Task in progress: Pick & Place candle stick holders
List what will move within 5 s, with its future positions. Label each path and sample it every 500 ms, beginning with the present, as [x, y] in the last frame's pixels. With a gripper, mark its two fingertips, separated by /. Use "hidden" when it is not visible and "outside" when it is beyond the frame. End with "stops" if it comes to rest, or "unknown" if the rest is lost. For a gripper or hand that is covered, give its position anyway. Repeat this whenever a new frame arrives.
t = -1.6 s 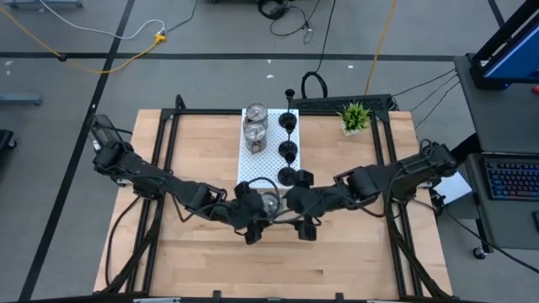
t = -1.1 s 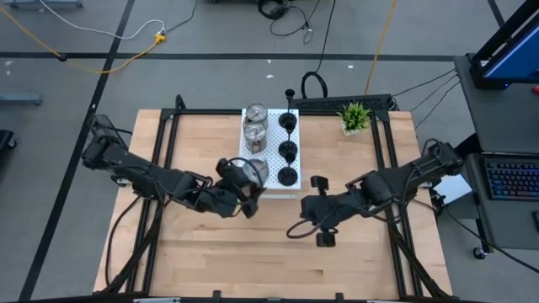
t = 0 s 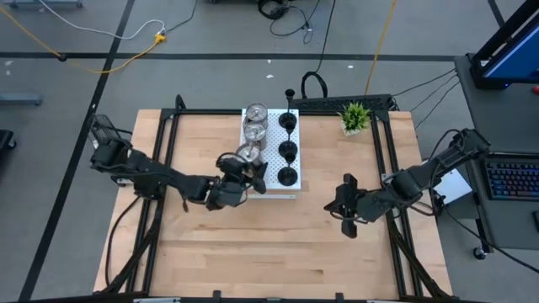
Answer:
silver cylindrical candle holder: [248, 157] [252, 159] [255, 160] [256, 162] stops
robot's left gripper: [250, 154]/[267, 163] [256, 156]/[272, 165] [256, 156]/[272, 165] [256, 156]/[273, 166] [256, 156]/[273, 167] [256, 156]/[273, 167] [256, 155]/[273, 167] [255, 153]/[273, 165] [254, 149]/[272, 162] [254, 145]/[273, 159] [249, 138]/[269, 152]
robot's right gripper: [325, 209]/[325, 209] [322, 199]/[322, 199] stops

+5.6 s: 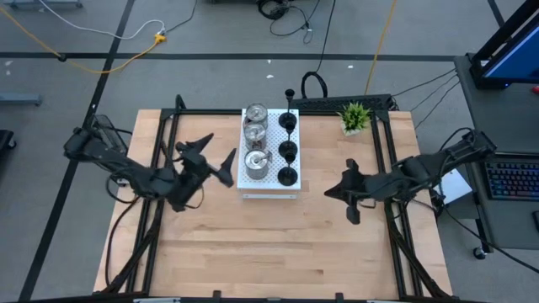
robot's left gripper: [215, 133]/[237, 147] [218, 155]/[232, 173] [219, 157]/[231, 175] [223, 170]/[224, 172] [217, 176]/[217, 176] [216, 173]/[216, 173] [213, 166]/[213, 167] [216, 166]/[216, 166] [217, 169]/[217, 169] stops
robot's right gripper: [324, 194]/[324, 194] [333, 188]/[333, 188] [342, 183]/[342, 183] [348, 180]/[348, 180] [351, 178]/[351, 178] [343, 186]/[343, 186] [348, 181]/[348, 181] [346, 184]/[346, 184] [344, 184]/[344, 184] [340, 190]/[340, 190] [340, 192]/[340, 192]

